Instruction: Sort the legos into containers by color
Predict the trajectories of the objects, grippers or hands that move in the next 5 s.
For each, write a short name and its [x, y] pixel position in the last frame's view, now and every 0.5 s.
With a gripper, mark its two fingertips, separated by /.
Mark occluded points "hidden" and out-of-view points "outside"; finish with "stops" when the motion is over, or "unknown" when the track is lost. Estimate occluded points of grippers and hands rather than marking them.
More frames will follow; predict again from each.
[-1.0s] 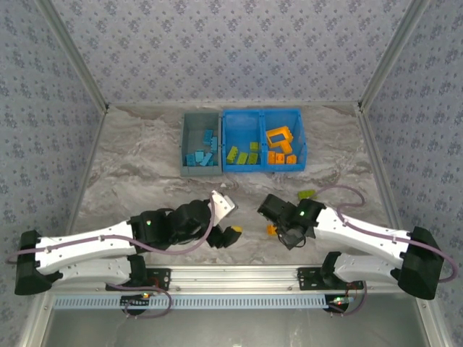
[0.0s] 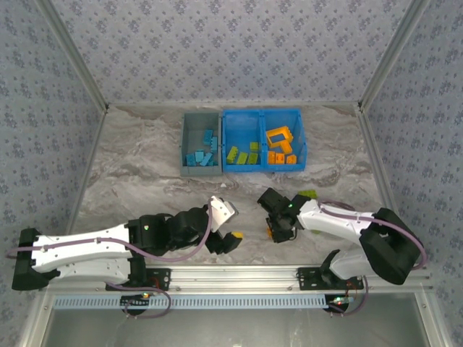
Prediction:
small orange brick: [271, 231] [273, 182] hidden hidden hidden [277, 148] stops
long green brick: [307, 195] [307, 195] [307, 195] [307, 195] [307, 195] [307, 195] [309, 194] [308, 193] [301, 190] [267, 157] hidden
robot's left gripper: [226, 215]/[240, 234] [224, 187]/[244, 204] [226, 168]/[249, 183] [226, 168]/[249, 182] [232, 173]/[255, 188] [279, 183]/[299, 198] [300, 186]/[313, 205] [304, 190]/[311, 204] [301, 197]/[304, 203] [264, 150]/[271, 154] [239, 131]/[246, 132]
robot's right gripper: [273, 227]/[276, 235] [281, 168]/[284, 172] [285, 152]/[290, 153] [279, 148]/[284, 149] [276, 136]/[291, 139] [319, 148]/[342, 156] [333, 174]/[356, 185] [327, 183]/[348, 194] [326, 184]/[346, 194] [303, 176]/[321, 180] [260, 178]/[281, 176]

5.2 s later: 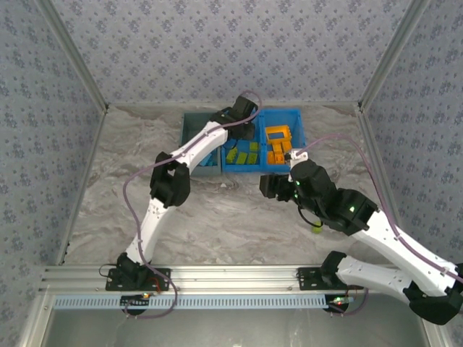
small green brick: [317, 227] [317, 227] [317, 227] [316, 227] [307, 218] [300, 208] hidden hidden [234, 135] stops
robot's left gripper: [241, 132]/[249, 132] [237, 142]/[250, 142] [246, 133]/[267, 136] [262, 205]/[280, 220] [263, 207]/[281, 223] [219, 177]/[243, 188] [186, 143]/[212, 148] [199, 143]/[224, 150] [155, 148]/[182, 141] [119, 186]/[146, 178] [127, 177]/[152, 173]
robot's right gripper: [263, 178]/[284, 176] [273, 182]/[293, 183] [305, 210]/[325, 222] [306, 220]/[321, 230] [309, 222]/[316, 226] [265, 173]/[271, 174] [232, 135]/[237, 136] [230, 135]/[241, 137] [250, 121]/[278, 125] [325, 176]/[353, 185] [322, 174]/[348, 182]

